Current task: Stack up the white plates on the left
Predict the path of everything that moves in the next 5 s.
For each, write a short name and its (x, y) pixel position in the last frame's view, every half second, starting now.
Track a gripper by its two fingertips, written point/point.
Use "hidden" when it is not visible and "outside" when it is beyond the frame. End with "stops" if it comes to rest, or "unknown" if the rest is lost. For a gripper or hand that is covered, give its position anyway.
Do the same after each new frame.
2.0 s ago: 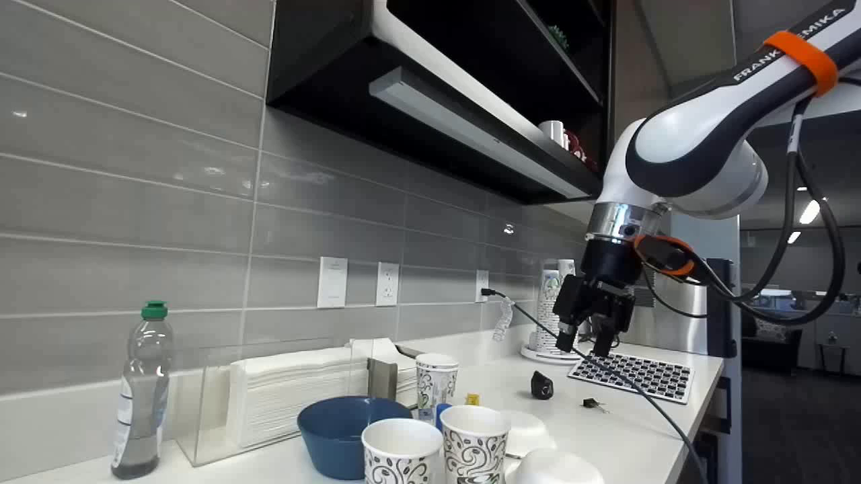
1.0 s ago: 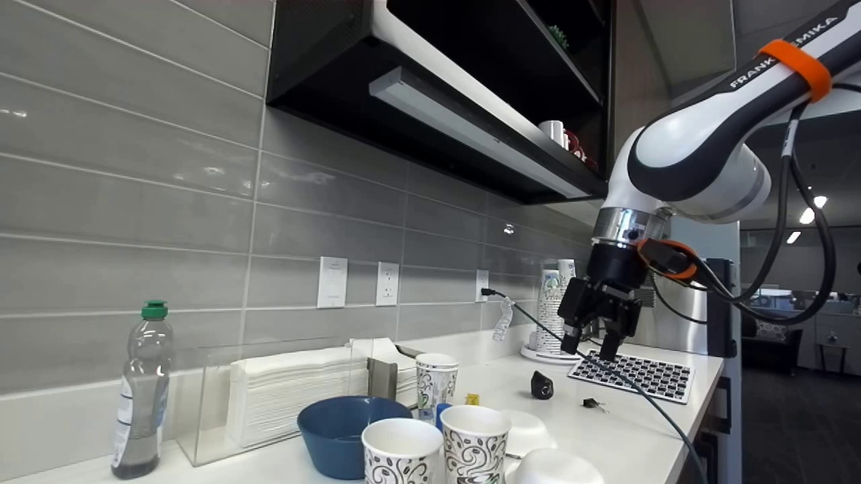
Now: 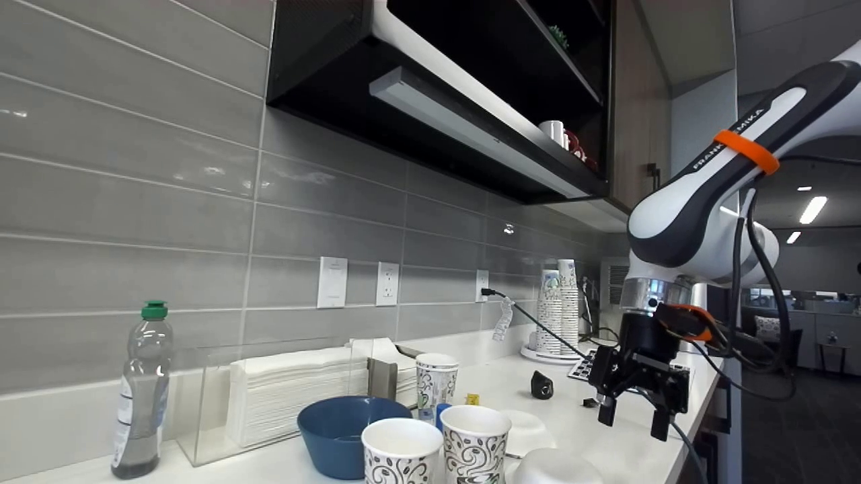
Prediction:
white paper bowl: (560, 477) (560, 477) (560, 477) (563, 477) (566, 477) (569, 477) (574, 475) (582, 475) stops
gripper: (657, 438)/(608, 425) (663, 478)/(608, 460) outside/(609, 477) outside outside outside outside outside outside outside outside

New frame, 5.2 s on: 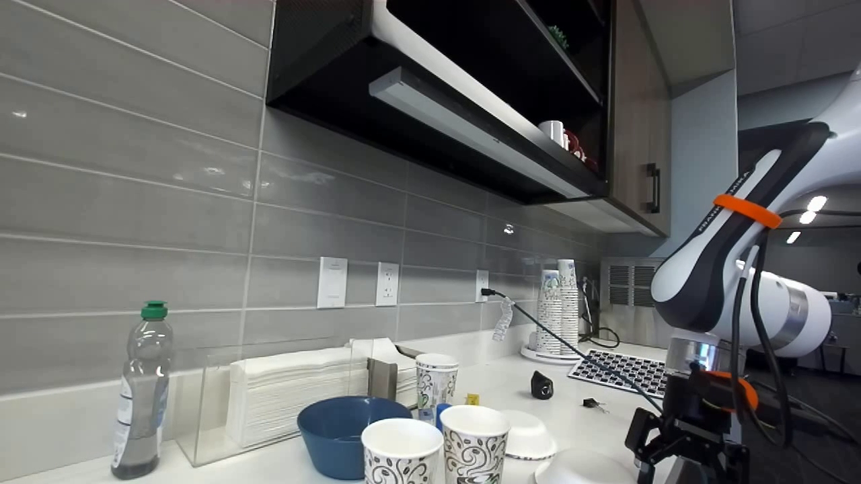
white paper bowl: (585, 477) (585, 477) (590, 477) (596, 478) (599, 478) (603, 478) (599, 475) (591, 469) (580, 449) (567, 421) (542, 388)
gripper: outside outside outside outside outside outside outside (647, 481)/(647, 480) (630, 453)/(629, 452) (616, 428)/(615, 428) (583, 388)/(583, 388)

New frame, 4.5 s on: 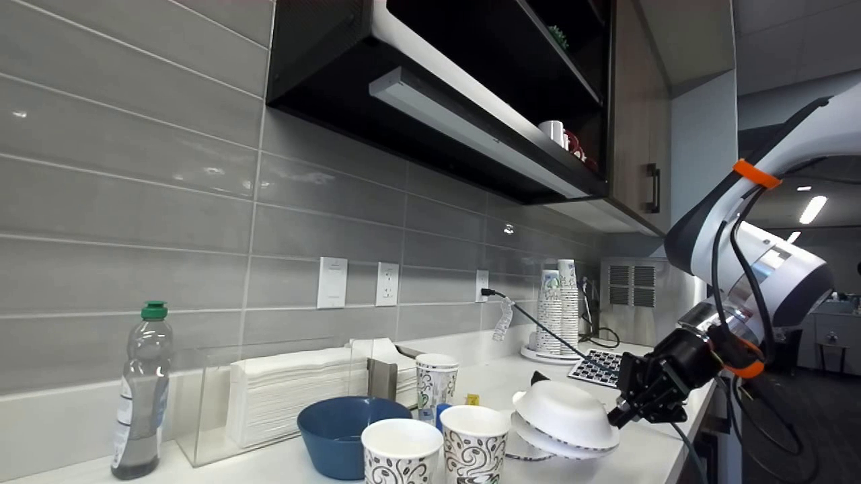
white paper bowl: (566, 419) (540, 386) (522, 385) (518, 395) (518, 402) (519, 408) (519, 414) (519, 424) (519, 433) stops
gripper: (614, 426)/(613, 425) (582, 387)/(581, 386) (564, 394)/(564, 394) (560, 401)/(559, 401) (558, 410)/(558, 409) (560, 418)/(559, 418) (561, 419)/(561, 418) (563, 426)/(563, 425) (573, 431)/(553, 414) (593, 422)/(554, 393) (609, 409)/(569, 379)

